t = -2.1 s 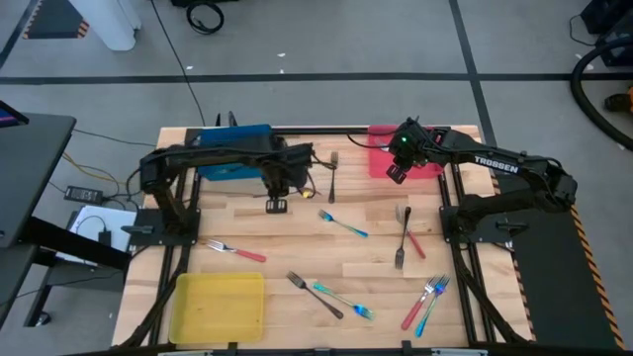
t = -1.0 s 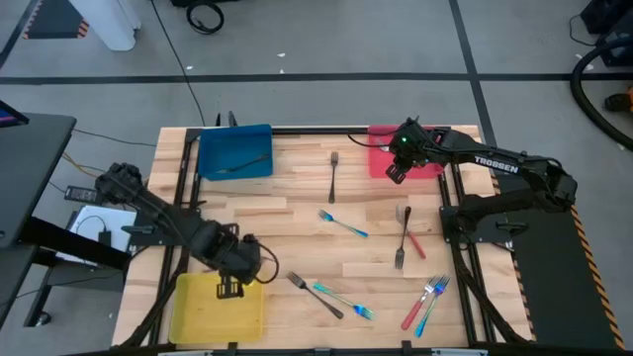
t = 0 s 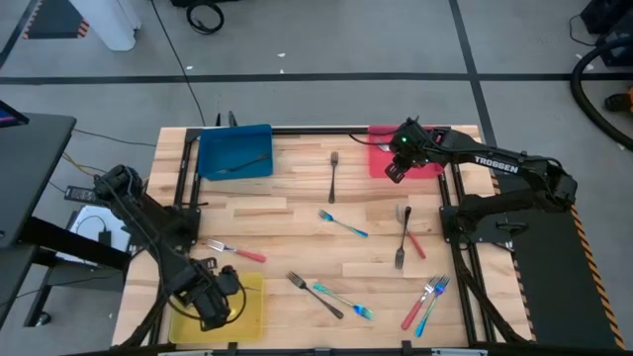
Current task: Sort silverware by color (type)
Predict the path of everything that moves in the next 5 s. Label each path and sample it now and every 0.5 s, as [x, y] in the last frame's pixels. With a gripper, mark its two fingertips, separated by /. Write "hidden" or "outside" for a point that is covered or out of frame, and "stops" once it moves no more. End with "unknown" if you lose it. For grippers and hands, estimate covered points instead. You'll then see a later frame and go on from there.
robot's left gripper: [219, 299]/[219, 300] [216, 291]/[216, 294] [217, 283]/[219, 291] [224, 268]/[223, 277] [236, 247]/[234, 255] [262, 228]/[260, 235] [286, 212]/[284, 220] [291, 202]/[289, 210] stops
robot's right gripper: [394, 161]/[398, 157] [392, 163]/[396, 160] [394, 181]/[399, 178] [399, 202]/[403, 199] [400, 224]/[405, 221] [401, 232]/[407, 230] [398, 242]/[404, 242] [402, 241]/[408, 241] [401, 239]/[407, 239] [399, 238]/[404, 238] [397, 236]/[402, 236]

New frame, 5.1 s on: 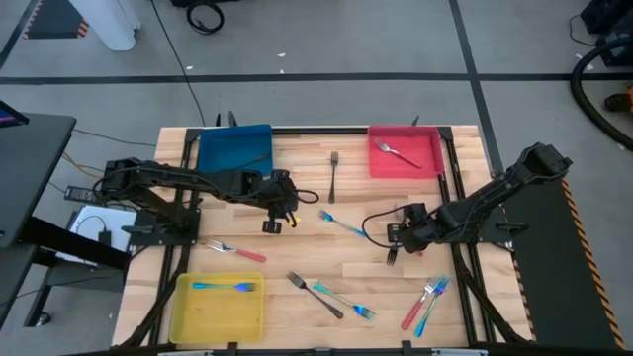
black fork: [400, 235] [395, 232] [390, 229] [382, 222] [361, 201] [353, 188] [351, 183] [348, 182] [345, 179] [342, 175] [338, 171]
robot's left gripper: [293, 202]/[292, 209] [293, 202]/[292, 209] [294, 201]/[293, 209] [305, 198]/[305, 206] [327, 187]/[329, 194] [335, 177]/[337, 185] [341, 171]/[344, 179] [351, 172]/[352, 180] [350, 166]/[352, 171] [351, 170]/[351, 171] [346, 168]/[346, 168]
robot's right gripper: [398, 236]/[402, 236] [398, 236]/[399, 236] [395, 235]/[396, 235] [376, 220]/[376, 220] [356, 198]/[356, 197] [349, 186]/[349, 185] [347, 181]/[348, 180] [344, 181]/[344, 180] stops

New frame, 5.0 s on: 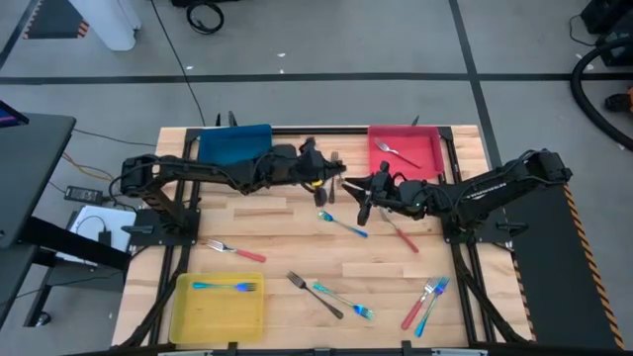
black fork: [338, 171] hidden [247, 144] [235, 148] [235, 154] [240, 159] stops
robot's left gripper: [346, 168]/[346, 168] [306, 141]/[306, 141] [263, 134]/[263, 134] [248, 136]/[248, 136] [248, 144]/[248, 144] [248, 147]/[249, 149] [251, 148]/[253, 153] [269, 164]/[270, 170] [290, 192]/[290, 198] [304, 211]/[304, 218] [303, 214]/[303, 220]
robot's right gripper: [342, 185]/[345, 179] [342, 185]/[345, 179] [342, 185]/[345, 180] [342, 185]/[345, 180] [342, 186]/[345, 180] [342, 186]/[345, 180] [344, 188]/[347, 182] [367, 220]/[370, 216] [387, 226]/[391, 222] [394, 228]/[398, 223] [396, 229]/[398, 227]

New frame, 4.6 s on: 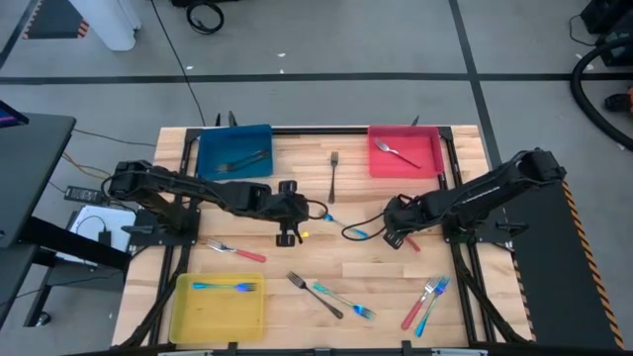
pink-handled fork: [401, 231] [402, 229] [399, 219] [398, 175] [404, 152] [403, 149] stops
robot's left gripper: [305, 213]/[305, 219] [303, 214]/[303, 220] [303, 214]/[303, 220] [304, 213]/[303, 220] [303, 214]/[303, 220] [303, 214]/[303, 220] [303, 214]/[303, 220] [317, 232]/[316, 239] [329, 249]/[328, 256] [339, 277]/[337, 284] [339, 299]/[337, 305]
robot's right gripper: [394, 228]/[398, 224] [396, 228]/[397, 227] [393, 215]/[394, 214] [392, 164]/[394, 163] [399, 144]/[400, 142] [402, 152]/[404, 149] [400, 150]/[404, 146] [378, 161]/[381, 158] [364, 184]/[367, 180] [360, 200]/[363, 197] [356, 207]/[360, 204]

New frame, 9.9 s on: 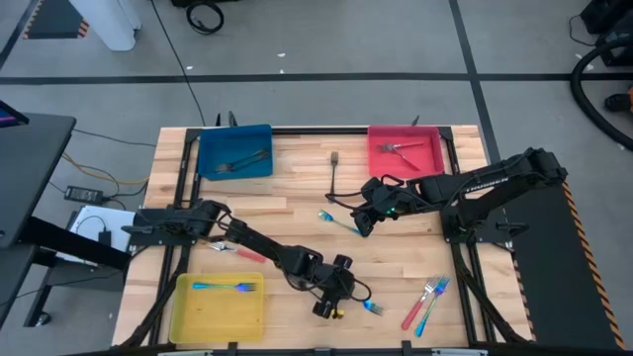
iridescent blue fork: [353, 299] [351, 298] [349, 298] [349, 296] [340, 290] [321, 276] [295, 265] [266, 262] [240, 270] [229, 288] [224, 301]
robot's left gripper: [348, 292]/[346, 297] [350, 293]/[347, 299] [347, 291]/[345, 297] [346, 290]/[345, 292] [337, 286]/[337, 286] [316, 274]/[316, 275] [292, 257]/[292, 257] [255, 255]/[255, 255] [233, 270]/[233, 272] [222, 293]/[222, 294] [218, 303]/[218, 305]

